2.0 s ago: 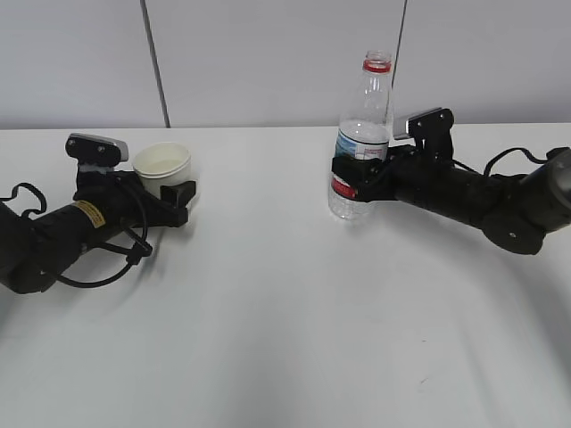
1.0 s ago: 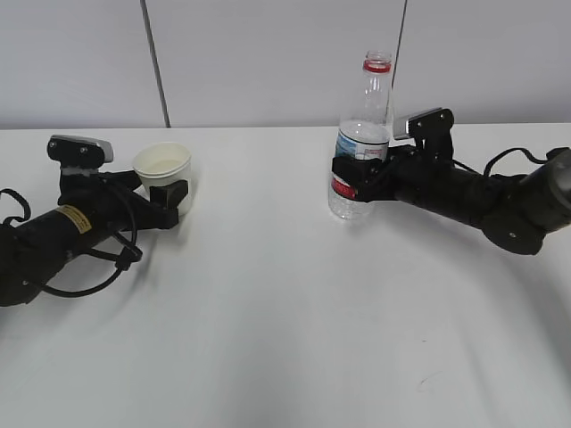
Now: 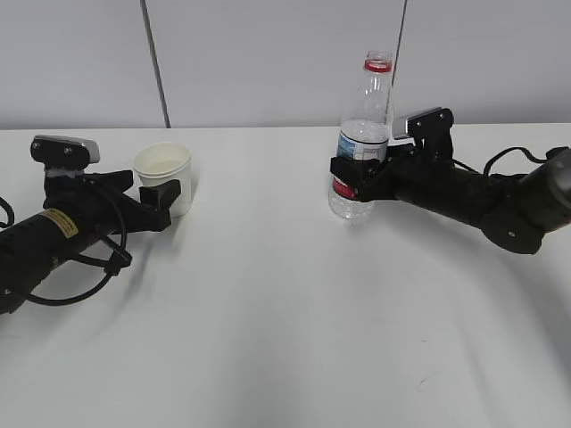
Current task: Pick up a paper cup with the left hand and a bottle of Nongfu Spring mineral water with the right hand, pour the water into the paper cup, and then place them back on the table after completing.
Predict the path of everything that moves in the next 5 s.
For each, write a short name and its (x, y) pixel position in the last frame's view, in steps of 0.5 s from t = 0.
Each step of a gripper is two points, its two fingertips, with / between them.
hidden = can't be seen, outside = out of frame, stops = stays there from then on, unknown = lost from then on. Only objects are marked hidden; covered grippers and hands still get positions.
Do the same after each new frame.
robot's left gripper: (142, 180)/(174, 186) (142, 180)/(174, 185) (142, 180)/(174, 185) (142, 179)/(174, 185) (142, 179)/(174, 185) (139, 163)/(171, 169) (132, 131)/(166, 137) (102, 86)/(141, 92) (74, 30)/(113, 34) (48, 11)/(90, 11) (39, 59)/(82, 57)
robot's right gripper: (337, 166)/(362, 156) (337, 175)/(368, 162) (343, 176)/(373, 163) (349, 175)/(378, 162) (362, 179)/(393, 166) (374, 165)/(407, 151) (387, 141)/(422, 126) (395, 75)/(434, 62) (424, 8)/outside (479, 7)/outside (464, 18)/(517, 13)

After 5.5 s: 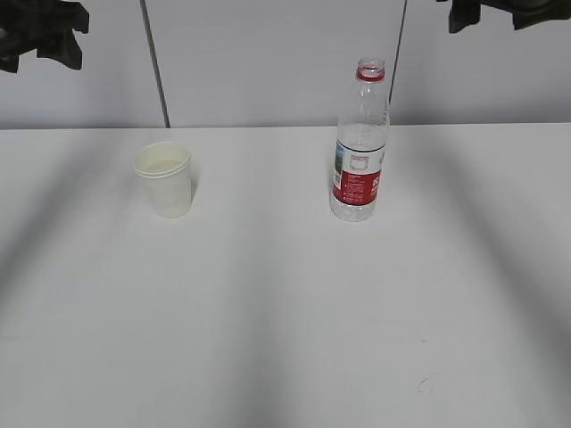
robot's left gripper: (26, 56)/(71, 53) (4, 104)/(52, 103) outside/(40, 136) outside/(40, 134) outside outside outside stops
robot's right gripper: (460, 23)/(514, 19) (492, 91)/(551, 83) (467, 99)/(523, 94) (472, 91)/(530, 89) (560, 179)/outside outside/(309, 1) outside stops

